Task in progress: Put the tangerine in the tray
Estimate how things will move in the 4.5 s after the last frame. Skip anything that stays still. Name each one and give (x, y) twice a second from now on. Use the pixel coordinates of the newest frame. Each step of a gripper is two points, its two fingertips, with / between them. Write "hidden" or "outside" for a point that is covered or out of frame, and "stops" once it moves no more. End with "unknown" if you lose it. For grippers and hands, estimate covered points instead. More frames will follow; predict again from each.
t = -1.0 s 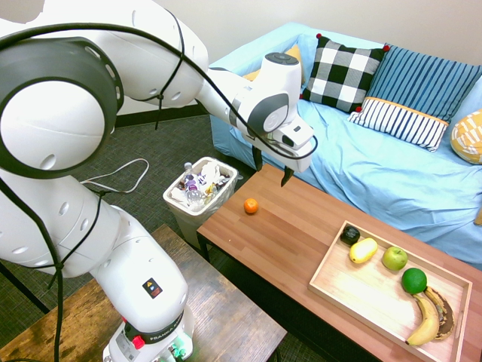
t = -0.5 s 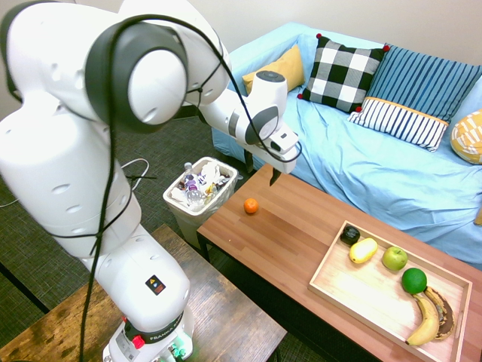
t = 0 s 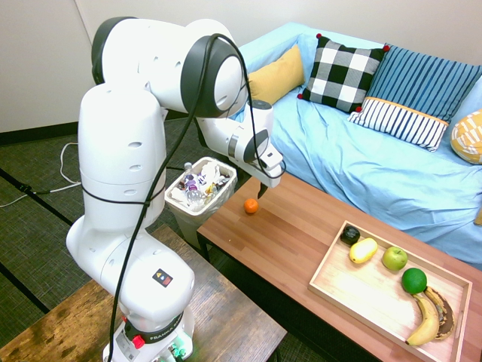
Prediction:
orange tangerine: (251, 206) (251, 206) (251, 206) (256, 203) (283, 191) (341, 210) (375, 263) (374, 276) (368, 282) (365, 285)
gripper: (259, 198)/(243, 186) (258, 210)/(243, 198) (260, 212)/(246, 201) (257, 210)/(247, 202) (283, 196)/(276, 190) (354, 220)/(346, 211) (385, 279)/(378, 267) (374, 292)/(368, 280) (371, 295)/(364, 283) (375, 295)/(365, 278)

